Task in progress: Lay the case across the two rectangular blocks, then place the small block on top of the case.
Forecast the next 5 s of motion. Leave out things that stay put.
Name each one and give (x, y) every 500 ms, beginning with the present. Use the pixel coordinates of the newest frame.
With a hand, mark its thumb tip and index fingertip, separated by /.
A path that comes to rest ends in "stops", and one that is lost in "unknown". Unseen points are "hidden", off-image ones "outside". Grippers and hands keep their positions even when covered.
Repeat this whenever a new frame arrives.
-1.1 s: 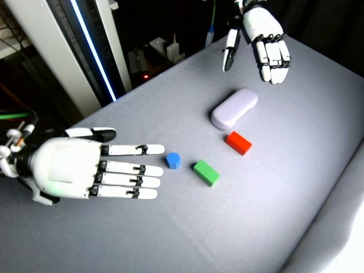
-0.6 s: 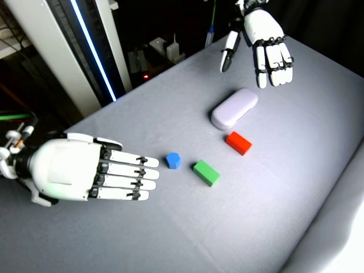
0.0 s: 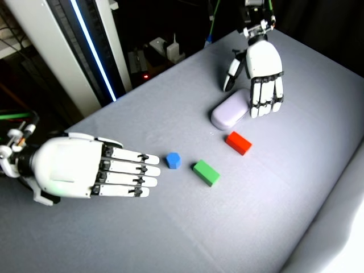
lavender glasses case: (234, 109) (232, 105) (232, 114) (227, 134) (222, 149) (225, 150) (227, 151) stops
left robot hand: (122, 147)/(159, 160) (121, 147)/(158, 160) (123, 145)/(159, 161) (124, 141)/(161, 162) (125, 138)/(163, 161) (125, 139)/(162, 161) (126, 139)/(162, 161) (125, 140)/(162, 160) (129, 145)/(172, 151) (144, 151)/(185, 151) (152, 155)/(189, 158)
right robot hand: (225, 90)/(254, 117) (228, 92)/(251, 115) (231, 100)/(256, 124) (228, 118)/(253, 145) (223, 131)/(247, 160) (224, 133)/(250, 162) (225, 135)/(254, 164) (213, 125)/(252, 159) (213, 88)/(258, 98) (224, 73)/(277, 60) (223, 73)/(275, 61)

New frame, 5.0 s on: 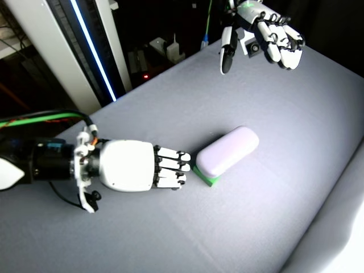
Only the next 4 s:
left robot hand: (152, 155)/(189, 158) (160, 156)/(191, 156) (164, 157)/(185, 157) (168, 156)/(182, 155) (177, 149)/(192, 149) (185, 143)/(201, 142) (203, 143)/(218, 142) (221, 143)/(235, 142) (221, 144)/(241, 143)

